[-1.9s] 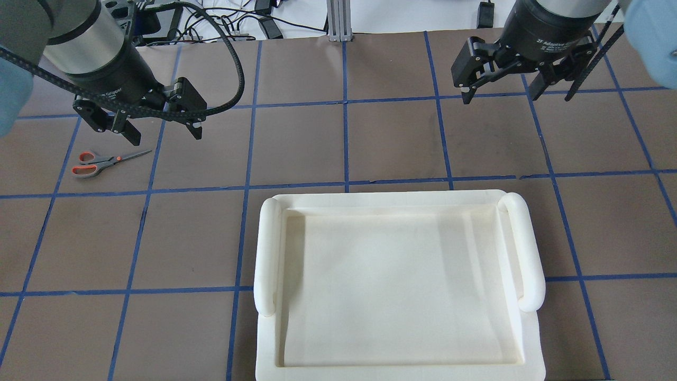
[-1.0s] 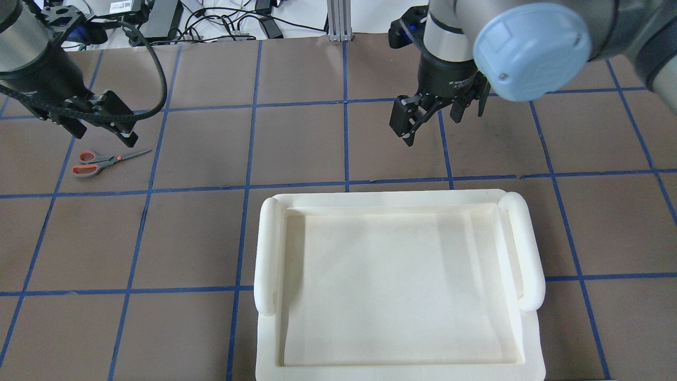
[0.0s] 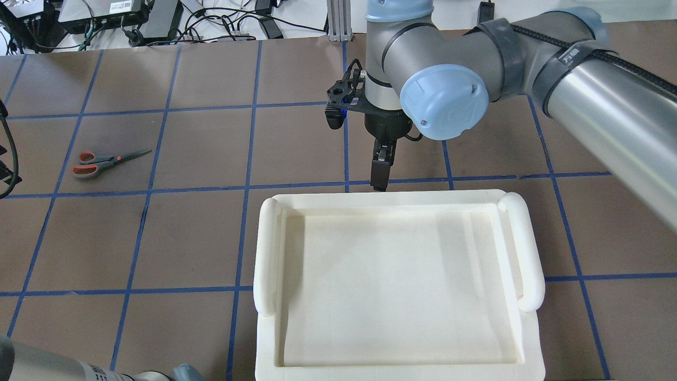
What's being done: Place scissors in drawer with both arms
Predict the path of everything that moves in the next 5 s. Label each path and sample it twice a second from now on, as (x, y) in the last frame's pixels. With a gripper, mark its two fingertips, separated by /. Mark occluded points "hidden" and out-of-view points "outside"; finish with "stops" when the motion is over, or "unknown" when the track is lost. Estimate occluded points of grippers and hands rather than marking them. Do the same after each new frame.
orange-handled scissors: (108, 162) (108, 162) (108, 162) (108, 162) (108, 162) (108, 162) (108, 162) (107, 162) (105, 160) (100, 156) (92, 149)
robot's left gripper: (7, 156)/(20, 182) (38, 154)/(35, 185) (59, 148)/(53, 179) (85, 135)/(82, 164) (88, 139)/(90, 166) (99, 148)/(99, 174) (105, 151)/(104, 175) (108, 156)/(108, 170) (109, 158)/(109, 168) (104, 154)/(104, 164) (96, 146)/(96, 156)
robot's right gripper: (381, 187)/(389, 152) (381, 204)/(382, 169) (384, 210)/(382, 176) (386, 212)/(384, 179) (388, 210)/(384, 178) (382, 191)/(378, 160) (389, 172)/(385, 141) (396, 171)/(391, 141) (397, 180)/(392, 151) (398, 186)/(392, 157) (396, 180)/(390, 151)

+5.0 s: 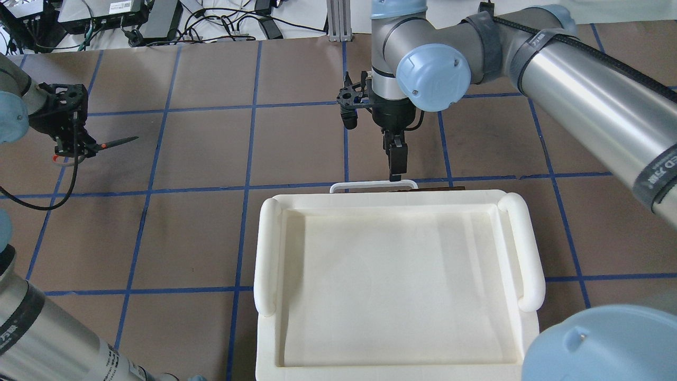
orange-handled scissors: (92, 149) (95, 139) (97, 132) (102, 127) (106, 124) (107, 125) (108, 127) (110, 130) (111, 132) stops
wooden drawer with white handle: (378, 241) (378, 241) (378, 241) (376, 231) (377, 223) (377, 216) (375, 209) (374, 203) (373, 197) stops
robot's left gripper: (96, 146)/(96, 156) (100, 136)/(99, 147) (100, 129)/(98, 141) (104, 121)/(102, 133) (110, 120)/(109, 133) (111, 121)/(110, 133) (114, 124)/(112, 137) (115, 127)/(113, 139) (115, 128)/(113, 140) stops
robot's right gripper: (396, 180)/(390, 151) (389, 186)/(385, 156) (388, 190)/(384, 161) (384, 177)/(379, 147) (389, 170)/(384, 139) (388, 161)/(383, 130) (387, 152)/(381, 120) (385, 145)/(379, 113) (390, 132)/(384, 99) (413, 112)/(408, 76) (490, 101)/(491, 63)

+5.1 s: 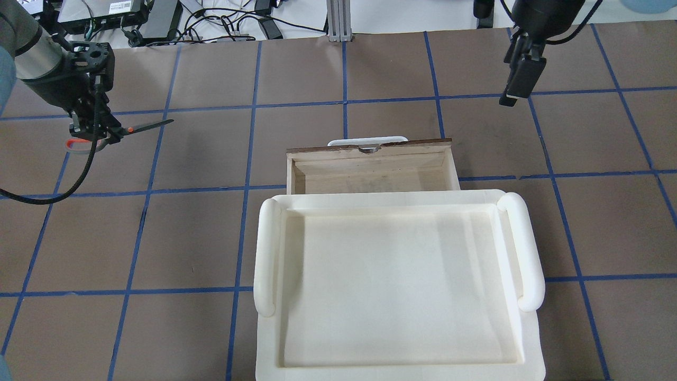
orange-handled scissors: (116, 134) (179, 130) (273, 144) (307, 162) (334, 173) (345, 179) (349, 183) (352, 185) (356, 186) (359, 190) (360, 192)
robot's left gripper: (121, 129)/(121, 142) (180, 124)/(183, 136) (274, 139)/(278, 152) (320, 166)/(324, 181) (335, 171)/(338, 185) (347, 177)/(349, 191) (348, 181)/(351, 195) (352, 182)/(355, 195) (356, 185)/(359, 199) (356, 190)/(359, 203) (357, 193)/(361, 206)
robot's right gripper: (506, 103)/(513, 64) (513, 97)/(552, 70) (509, 72)/(565, 61) (493, 64)/(551, 58) (479, 70)/(538, 61) stops

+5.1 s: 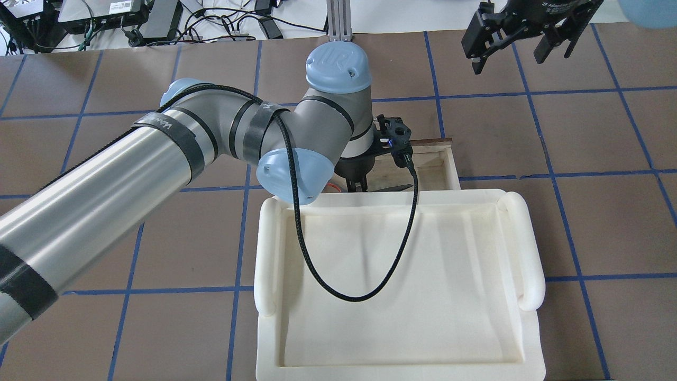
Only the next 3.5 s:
robot's left gripper: (358, 193)/(361, 207) (357, 185)/(363, 210) (355, 166)/(364, 196) (320, 135)/(332, 166) (242, 108)/(261, 137) (156, 102)/(201, 120) (131, 114)/(184, 113) (130, 117)/(185, 110)

